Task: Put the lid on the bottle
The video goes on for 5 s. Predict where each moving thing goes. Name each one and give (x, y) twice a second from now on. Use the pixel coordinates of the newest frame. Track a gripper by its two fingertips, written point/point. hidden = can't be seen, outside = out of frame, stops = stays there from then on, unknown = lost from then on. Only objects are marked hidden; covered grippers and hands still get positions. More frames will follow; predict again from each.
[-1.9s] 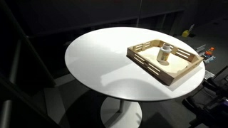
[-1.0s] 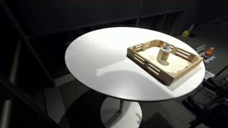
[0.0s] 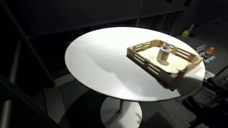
gripper: (186, 7)/(170, 5) (181, 21)/(166, 19) (176, 33)/(162, 32) (174, 40)/(161, 40) (174, 41)/(161, 40) (172, 43)/(159, 43) (172, 48)/(159, 48) (173, 51)/(160, 51) (172, 51)/(159, 51) (172, 50)/(158, 50) (174, 49)/(159, 48)

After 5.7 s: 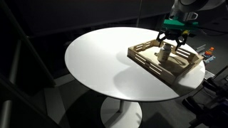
white bottle lid: hidden hidden hidden hidden hidden hidden hidden (165, 42) (168, 38) (172, 39) (173, 41)
gripper: (175, 50)/(160, 47) (175, 51)/(160, 48) (175, 51)/(161, 48) (174, 52)/(160, 49) (174, 53)/(160, 49) (169, 53)/(162, 51) (168, 49)/(161, 47) (168, 42)/(161, 40) (172, 39)/(164, 38) (177, 41)/(168, 40) (177, 43)/(169, 42)

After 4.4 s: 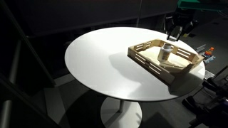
white bottle lid: (172, 39) (173, 41) (172, 42) (170, 43) stops
gripper: (176, 41)/(168, 40) (177, 43)/(169, 42) (175, 43)/(167, 43) (173, 44)/(165, 44) (172, 45)/(164, 44) (171, 44)/(163, 44) (170, 45)/(162, 44) (170, 44)/(163, 43) stops

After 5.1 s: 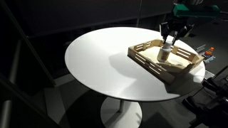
gripper: (172, 44)/(164, 44) (172, 45)/(164, 44) (172, 45)/(164, 45) (170, 45)/(162, 44) (170, 45)/(162, 44) (175, 44)/(159, 43) (177, 42)/(160, 42) (182, 40)/(165, 39) (188, 43)/(171, 42) stops

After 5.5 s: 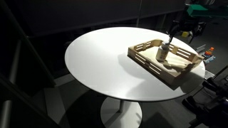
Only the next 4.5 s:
gripper: (188, 43)/(170, 42) (188, 44)/(170, 43) (187, 44)/(170, 43) (187, 42)/(170, 41) (193, 38)/(176, 37) (211, 28)/(195, 30) outside/(214, 8) outside stops

